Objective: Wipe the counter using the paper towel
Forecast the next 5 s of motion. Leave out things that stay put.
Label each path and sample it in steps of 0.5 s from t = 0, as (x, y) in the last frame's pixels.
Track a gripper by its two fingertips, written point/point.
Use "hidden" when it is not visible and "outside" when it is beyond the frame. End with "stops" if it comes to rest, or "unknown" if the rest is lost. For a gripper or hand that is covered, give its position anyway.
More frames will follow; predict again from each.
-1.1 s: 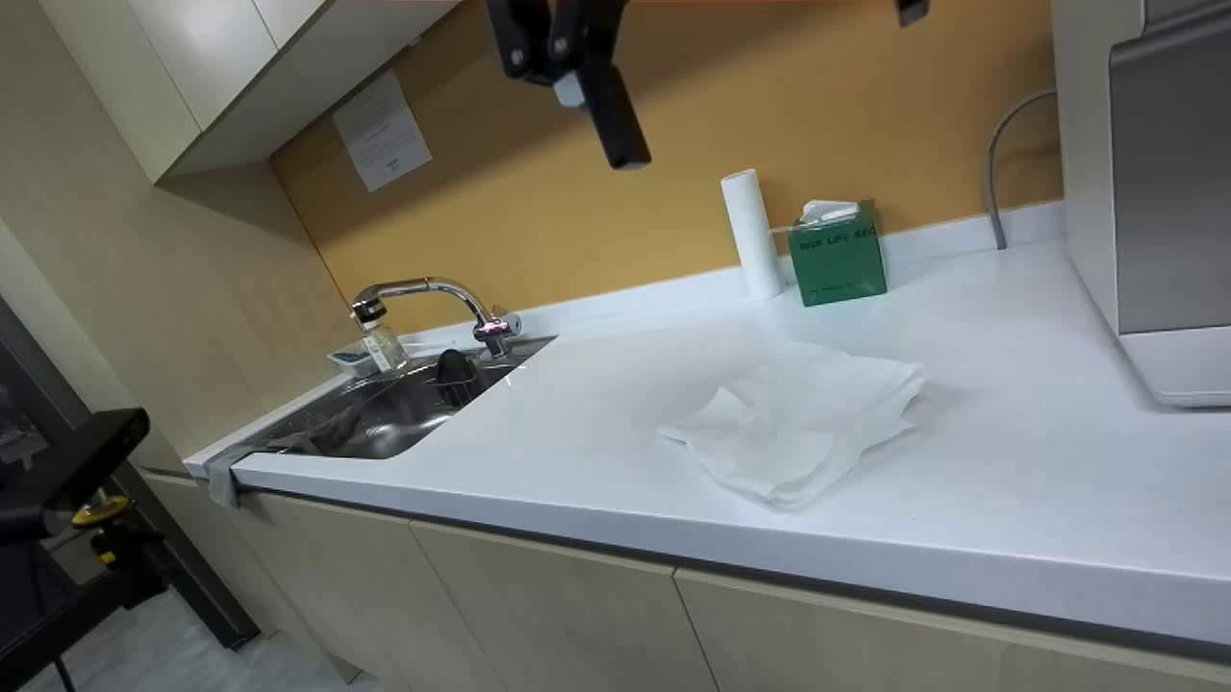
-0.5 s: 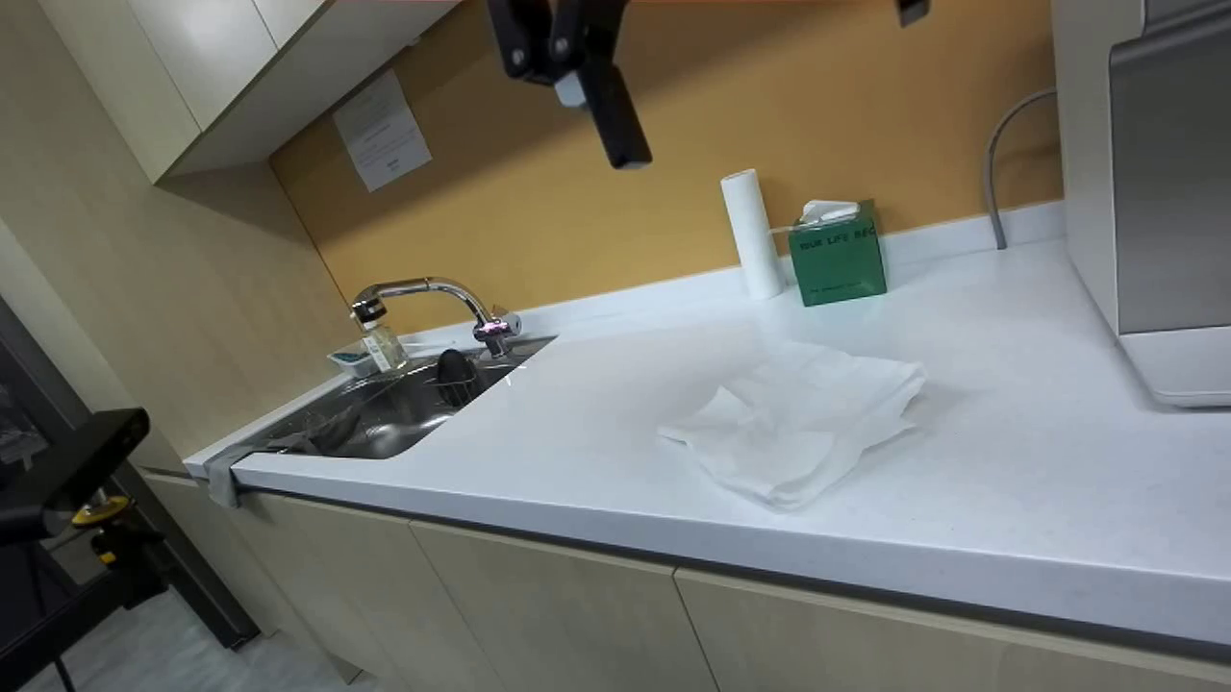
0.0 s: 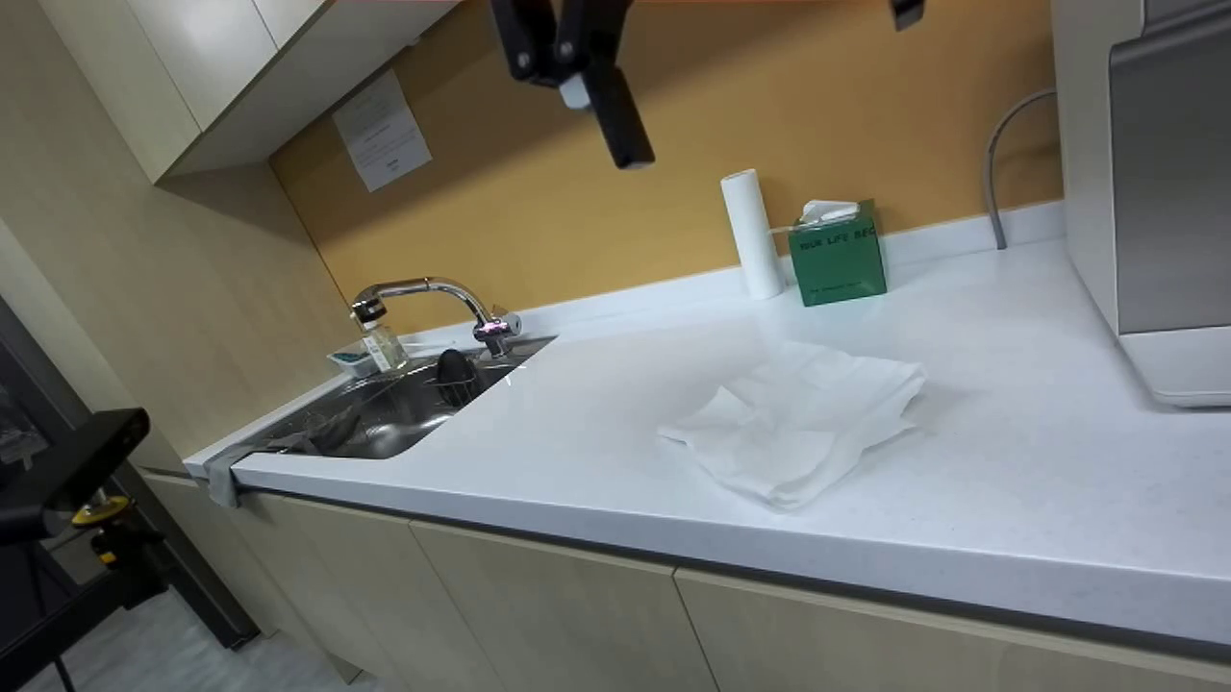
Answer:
white paper towel: (796, 421) (796, 421) (796, 421) (796, 421) (796, 421) (790, 422) (784, 423) (760, 429) (826, 432) (947, 444) (809, 449)
gripper: (894, 31)/(653, 160) (850, 115)/(707, 199) (832, 222)/(721, 278) (836, 292)/(733, 332) (872, 339)/(768, 371) (909, 372)/(808, 404) (906, 395)/(835, 418) (868, 405)/(849, 412) (951, 391)/(950, 392) (1103, 386)/(1102, 386) (937, 416)/(936, 416)

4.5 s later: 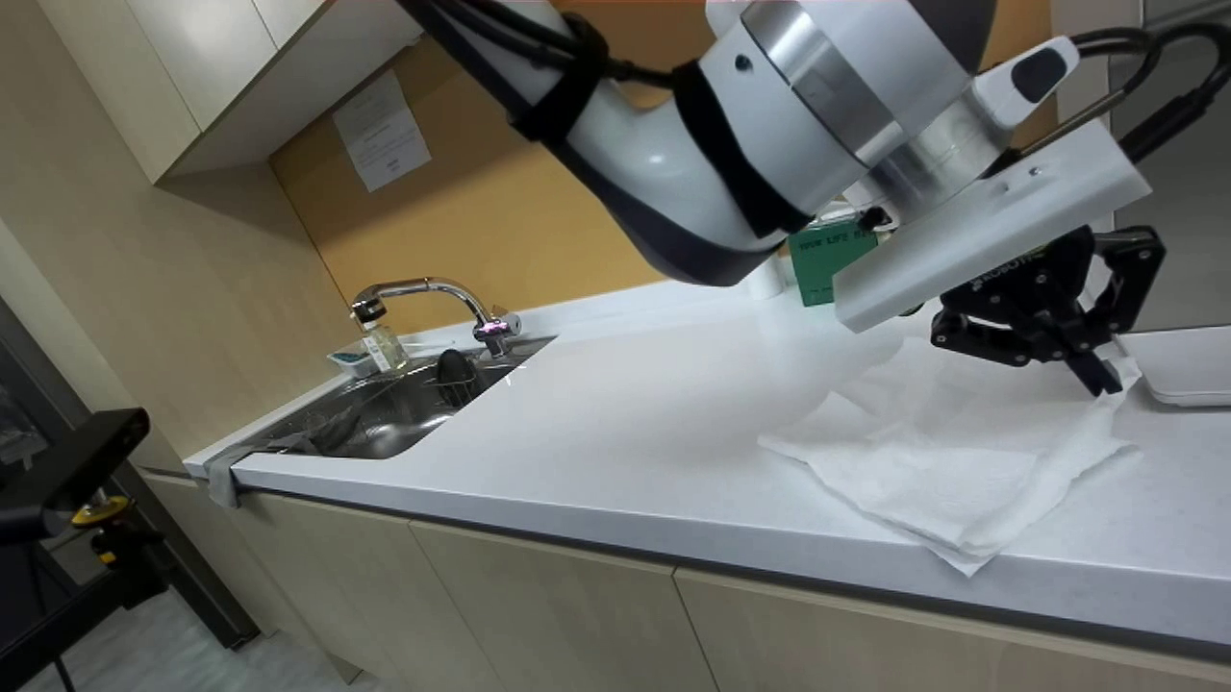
white paper towel: (956, 444) (818, 449) (681, 454) (671, 462) (814, 442) (882, 429) (793, 397) (723, 383) (730, 395) (755, 414) (779, 432)
gripper: (1105, 384)/(1104, 384) (950, 413)/(949, 414) (779, 444)/(778, 444) (761, 450)/(760, 451) (929, 451)/(928, 451) (1012, 453)/(1011, 453) (877, 412)/(876, 412) (797, 384)/(796, 384) (720, 398)/(720, 398) (720, 435)/(719, 435) (857, 445)/(856, 445)

